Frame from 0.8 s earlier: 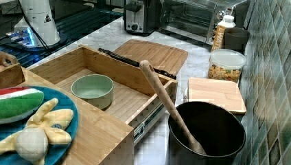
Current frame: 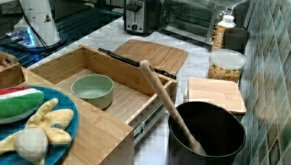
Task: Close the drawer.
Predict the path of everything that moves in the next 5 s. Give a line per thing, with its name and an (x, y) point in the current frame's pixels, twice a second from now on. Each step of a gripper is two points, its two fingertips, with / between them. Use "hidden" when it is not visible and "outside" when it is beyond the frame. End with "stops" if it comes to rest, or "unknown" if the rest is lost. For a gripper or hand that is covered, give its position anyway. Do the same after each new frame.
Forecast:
wooden drawer with black handle: (105, 90) (105, 90) (105, 90) (105, 90) (105, 90) (105, 90) (101, 92) (82, 105) (67, 117) (52, 129) (49, 131)
green bowl: (92, 92) (92, 92) (92, 92) (92, 92) (92, 92) (92, 92) (89, 93) (74, 103) hidden hidden hidden
robot gripper: outside outside outside (153, 57)/(156, 58) (147, 61)/(149, 62) (140, 65)/(143, 66) (134, 67)/(137, 68) (120, 77)/(123, 79) (105, 87)/(109, 88) (91, 96)/(95, 98) (88, 98)/(92, 100)

